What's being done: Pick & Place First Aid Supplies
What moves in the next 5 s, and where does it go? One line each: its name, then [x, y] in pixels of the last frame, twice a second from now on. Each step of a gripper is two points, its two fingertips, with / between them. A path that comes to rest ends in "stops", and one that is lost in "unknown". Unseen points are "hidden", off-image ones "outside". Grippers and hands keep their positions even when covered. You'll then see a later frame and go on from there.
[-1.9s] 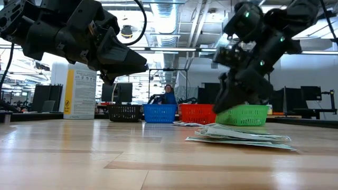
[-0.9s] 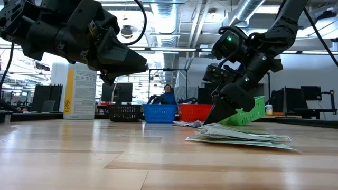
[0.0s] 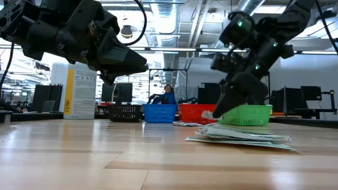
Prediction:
green plastic basket: [245, 115] [245, 115] [245, 115] [245, 115] [244, 115] [241, 115] [236, 115] stops
small white packet: [211, 116] [205, 78] hidden hidden hidden hidden hidden hidden hidden hidden hidden
robot's right gripper: [214, 115]/[214, 115] [202, 73]/[202, 73] [202, 74]/[204, 74] [205, 79]/[205, 77] [259, 106]/[256, 105] [257, 122]/[255, 120] [242, 114]/[241, 113] [213, 103]/[212, 103] [199, 118]/[199, 118] [198, 113]/[198, 112] [199, 105]/[199, 104]

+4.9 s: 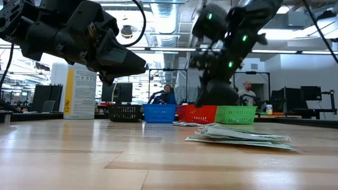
small white packet: [204, 126] [204, 126] [204, 126] [206, 124] [205, 123] [199, 83] hidden hidden hidden hidden hidden
robot's right gripper: [197, 107]/[197, 106] [207, 122]/[205, 119] [211, 134]/[210, 129] [214, 140]/[213, 139] [213, 140]/[213, 139] [198, 87]/[198, 87] [191, 75]/[192, 75] [192, 90]/[196, 87] [179, 92]/[181, 90] [182, 125]/[182, 121] [184, 133]/[184, 130]

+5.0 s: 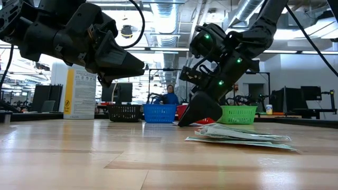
small white packet: [181, 123] [179, 124] [182, 124] [183, 125] [184, 125] [184, 124] [183, 124] [182, 124] [188, 97] [187, 74] hidden
robot's right gripper: [184, 133]/[184, 130] [185, 134]/[185, 134] [188, 124]/[188, 124] [186, 86]/[186, 86] [182, 107]/[182, 105] [184, 135]/[185, 130] [186, 137]/[186, 136] [186, 134]/[186, 134] [183, 92]/[183, 92] [187, 80]/[187, 80] [188, 85]/[191, 83]

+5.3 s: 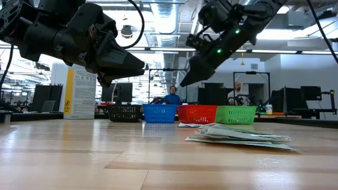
small white packet: [187, 125] [187, 125] [187, 125] [187, 125] [190, 108] [192, 91] [196, 88] [200, 88] hidden hidden hidden
robot's right gripper: [181, 85]/[184, 82] [199, 101]/[197, 100] [199, 126]/[197, 123] [200, 130]/[199, 129] [199, 127]/[199, 127] [192, 88]/[192, 88] [193, 84]/[193, 84] [196, 83]/[196, 83] [197, 84]/[197, 84] [197, 84]/[197, 84] [194, 84]/[198, 84]

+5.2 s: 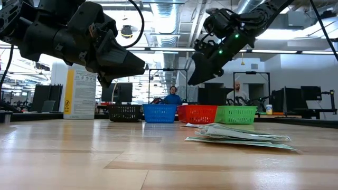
small white packet: [193, 125] [193, 125] [193, 125] [193, 125] [197, 115] [208, 90] hidden hidden hidden hidden hidden
robot's right gripper: [189, 84]/[193, 84] [186, 114]/[185, 112] [191, 139]/[190, 136] [190, 139]/[189, 138] [189, 134]/[189, 134] [198, 81]/[198, 81] [196, 78]/[196, 78] [188, 75]/[188, 75] [191, 94]/[192, 94] [186, 92]/[189, 92] [182, 54]/[183, 54]

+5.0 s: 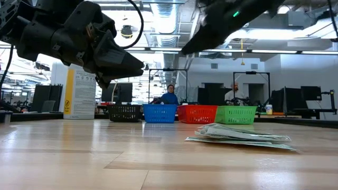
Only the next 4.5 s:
robot's left gripper: [143, 72]/[143, 67] [143, 70]/[143, 64] [147, 57]/[147, 50] [148, 54]/[147, 47] [148, 53]/[147, 46] [148, 53]/[147, 47] [148, 53]/[147, 47] [148, 53]/[147, 47] [148, 56]/[148, 50] [148, 56]/[148, 50]
robot's right gripper: [182, 54]/[183, 54] [239, 20]/[238, 21] [257, 38]/[253, 37] [252, 55]/[250, 56] [257, 60]/[254, 62] [255, 95]/[252, 95] [234, 87]/[231, 87] [225, 84]/[222, 85] [224, 84]/[222, 84] [230, 82]/[227, 83]

